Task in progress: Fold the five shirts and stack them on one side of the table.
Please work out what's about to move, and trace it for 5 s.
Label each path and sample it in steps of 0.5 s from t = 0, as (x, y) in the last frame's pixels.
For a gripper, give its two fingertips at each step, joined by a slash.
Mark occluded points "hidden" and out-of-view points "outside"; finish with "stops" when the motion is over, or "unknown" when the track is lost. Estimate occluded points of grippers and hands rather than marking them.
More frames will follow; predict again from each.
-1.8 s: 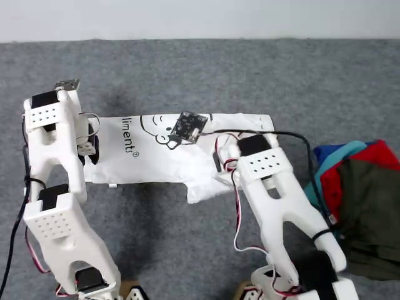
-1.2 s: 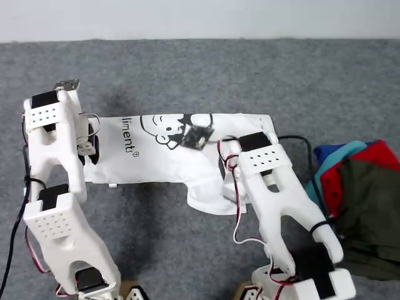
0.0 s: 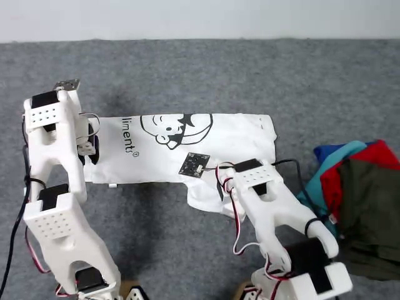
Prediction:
white T-shirt with cartoon print: (184, 153) (184, 152) (181, 149) stops
left gripper: (95, 164)/(84, 165) (95, 164)/(84, 165) (95, 164)/(84, 165) (95, 164)/(84, 165) (95, 164)/(84, 165) (95, 164)/(84, 165) (94, 161)/(82, 162) (92, 156)/(80, 158) (94, 152)/(79, 155) (90, 160)/(70, 163) (73, 151)/(53, 157)
right gripper: (239, 209)/(244, 207) (240, 198)/(245, 196) (247, 167)/(252, 165) (246, 152)/(251, 149) (243, 150)/(251, 144) (241, 141)/(254, 133) (231, 141)/(246, 132) (219, 144)/(234, 134) (217, 145)/(233, 135) (231, 144)/(247, 134) (233, 144)/(248, 134)

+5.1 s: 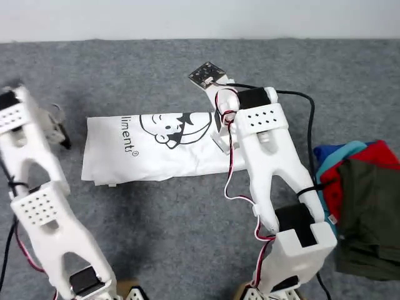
white T-shirt with cartoon print: (179, 146) (179, 146) (178, 145) (186, 144) (206, 143) (218, 141) (224, 141) (223, 143) (223, 143) (221, 143) (250, 151)
left gripper: (69, 149)/(49, 154) (93, 156)/(73, 161) (103, 160)/(90, 164) (125, 155)/(121, 156) (184, 150)/(180, 149) (228, 155)/(223, 154) (247, 147)/(238, 145) (230, 119)/(209, 115) (200, 78)/(163, 78) (191, 60)/(145, 65) (182, 70)/(133, 75)
right gripper: (233, 144)/(248, 134) (233, 144)/(249, 135) (235, 145)/(251, 136) (251, 143)/(267, 136) (281, 140)/(298, 135) (303, 139)/(321, 135) (309, 138)/(327, 135) (289, 139)/(308, 135) (262, 140)/(279, 136) (257, 142)/(266, 140) (287, 154)/(292, 153)

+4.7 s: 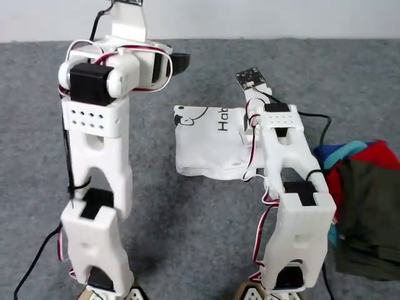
white T-shirt with cartoon print: (221, 142) (270, 156) (319, 170) (359, 186) (372, 197) (372, 202) (376, 212) (375, 216) stops
left gripper: (189, 59)/(141, 64) (177, 77)/(127, 83) (165, 96)/(112, 101) (158, 107)/(104, 112) (159, 113)/(105, 115) (159, 114)/(105, 116) (159, 114)/(105, 116) (151, 121)/(97, 121) (149, 182)/(107, 173) (161, 224)/(124, 212) (165, 247)/(133, 235)
right gripper: (258, 142)/(262, 140) (307, 162)/(312, 162) (357, 182)/(361, 183) outside outside outside outside (372, 257)/(388, 266) (277, 207)/(296, 201) (256, 237)/(265, 232) (248, 249)/(253, 246)

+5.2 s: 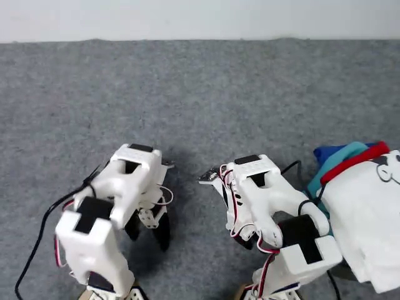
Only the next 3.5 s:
left gripper: (165, 251)/(134, 241) (155, 251)/(134, 243) (145, 250)/(134, 245) (141, 250)/(134, 246) stops

